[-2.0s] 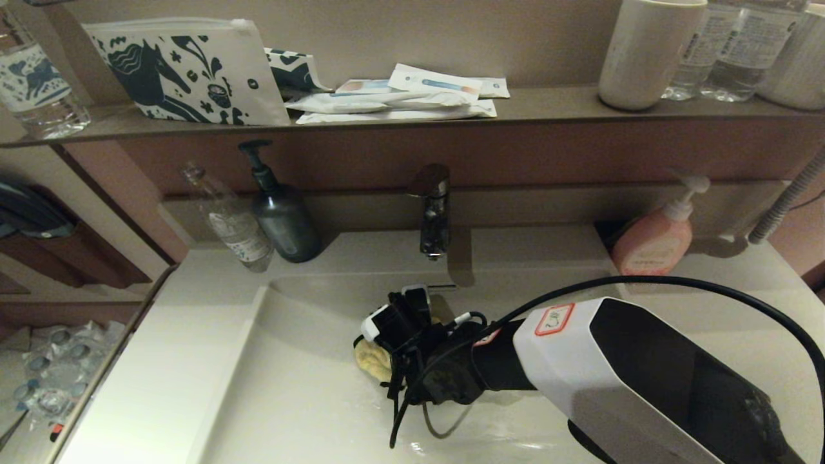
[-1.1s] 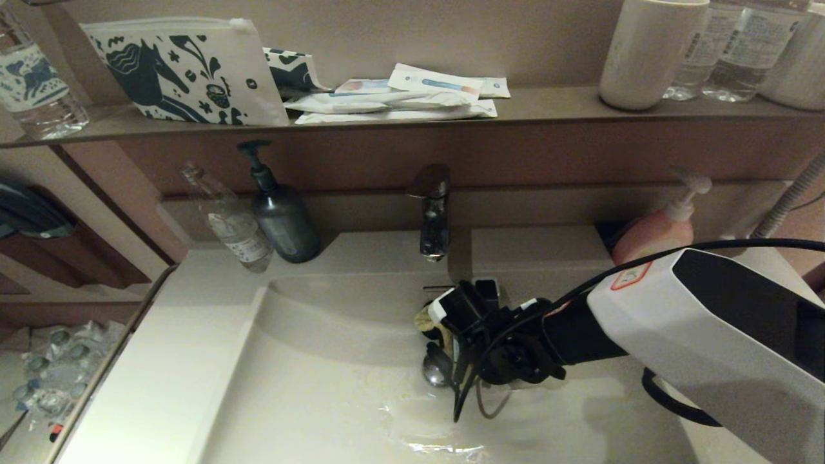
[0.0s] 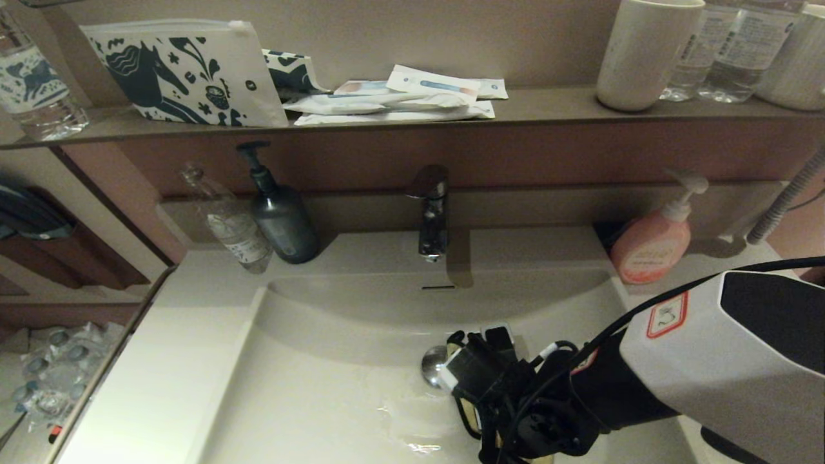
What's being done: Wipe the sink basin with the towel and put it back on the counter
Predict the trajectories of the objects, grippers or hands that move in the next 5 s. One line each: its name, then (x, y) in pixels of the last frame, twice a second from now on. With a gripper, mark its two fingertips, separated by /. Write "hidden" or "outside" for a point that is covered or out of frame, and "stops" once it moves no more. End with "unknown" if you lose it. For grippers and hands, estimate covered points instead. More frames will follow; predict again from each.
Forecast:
yellow towel with black trim: (500, 415) (468, 425) (439, 416) (419, 394) (433, 385) (473, 395) (489, 410) (483, 422) (544, 399) (672, 355) (779, 360)
robot's right gripper: (502, 408)/(503, 408) (441, 412)/(443, 411) (406, 371)/(407, 370) (419, 341)/(421, 341) (456, 332)/(458, 332) (495, 342)/(497, 342) (497, 394)/(498, 394) (479, 397)/(482, 397) (536, 363)/(538, 363) (704, 293)/(707, 294) outside

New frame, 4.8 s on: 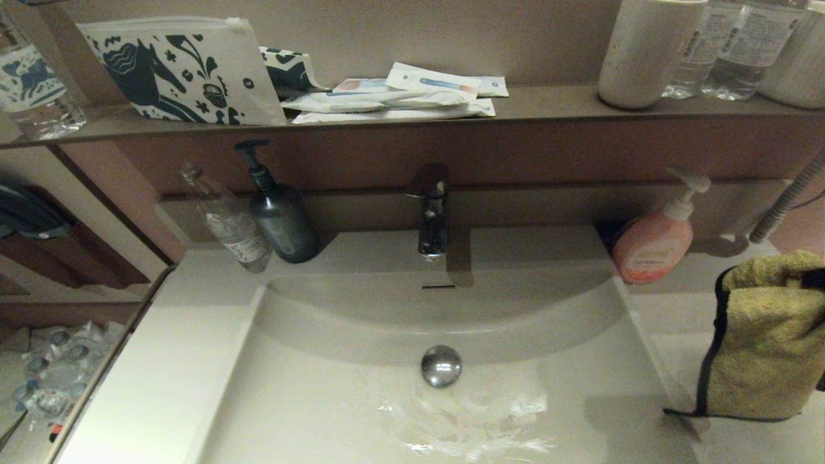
yellow towel with black trim: (766, 339) (798, 392) (782, 399) (763, 402) (744, 406) (727, 373) (710, 340) (752, 380) (790, 415) (798, 400) (774, 367)
robot's right gripper: (796, 272)/(799, 272) outside (775, 331)/(778, 331) (748, 405)/(750, 406) (717, 422)/(719, 423) (686, 381)/(688, 381) (693, 377)/(695, 377) (758, 428)/(761, 429) outside outside (779, 355)/(781, 356)

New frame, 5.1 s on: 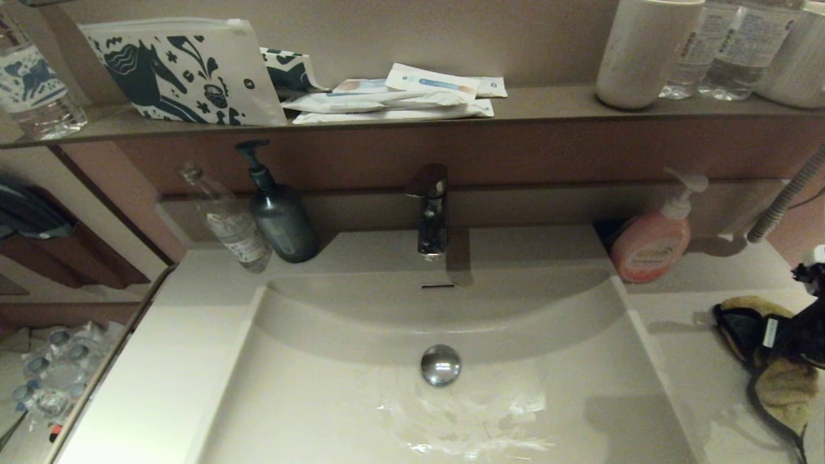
yellow towel with black trim: (770, 362) (689, 349) (711, 371) (745, 382) (778, 364) (758, 354) (730, 361) (768, 394) (807, 427) (809, 424) (811, 421)
robot's right gripper: (767, 349)/(769, 350) (679, 334)/(681, 335) (700, 390)/(703, 391) (790, 399)/(793, 400) (821, 361)/(823, 362) (749, 320)/(751, 320) (750, 360)/(753, 361) outside outside outside outside

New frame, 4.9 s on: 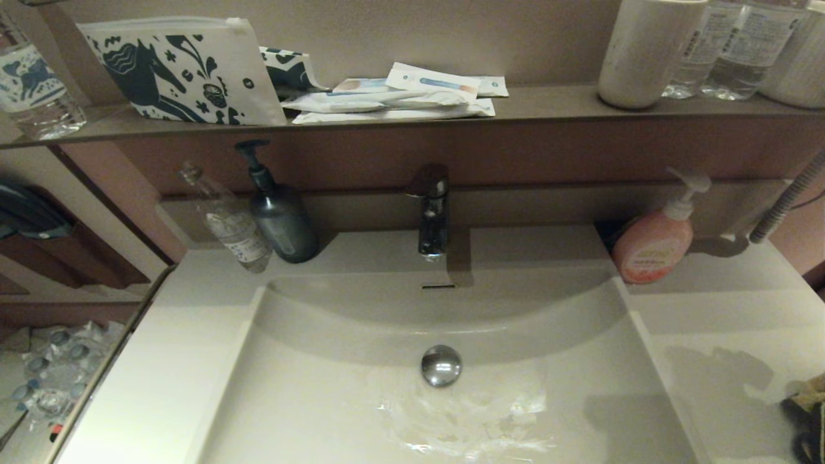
yellow towel with black trim: (811, 421) (811, 416) (804, 409) (779, 397) (749, 385) (719, 374) (742, 356) (755, 348) (736, 347) (744, 333) (745, 327)
robot's right gripper: outside outside (820, 393)/(823, 394) (758, 365)/(760, 366) (685, 361)/(687, 361) (712, 338)/(714, 338) (767, 325)/(769, 326) (785, 317)/(787, 317) (739, 289)/(741, 289) (765, 282)/(767, 283) (753, 273)/(797, 286)

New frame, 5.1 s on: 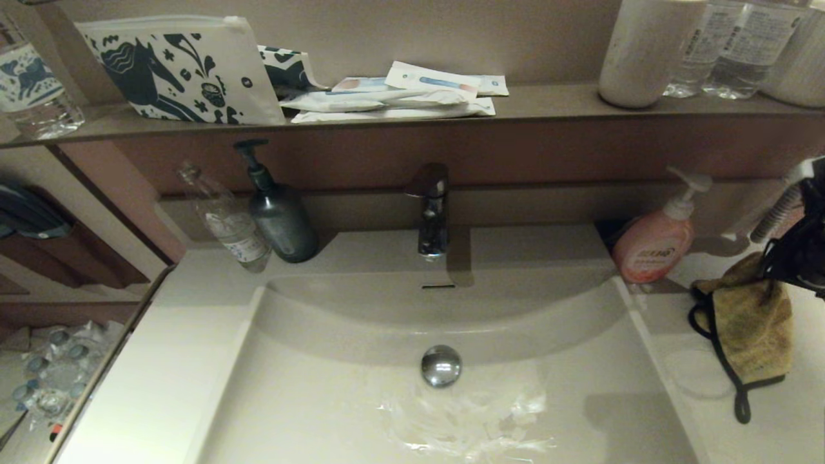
robot's right gripper: (756, 270)/(812, 286) (769, 279)/outside (732, 293)/(814, 322) (730, 271)/(799, 305) (780, 277)/outside outside outside outside outside outside outside

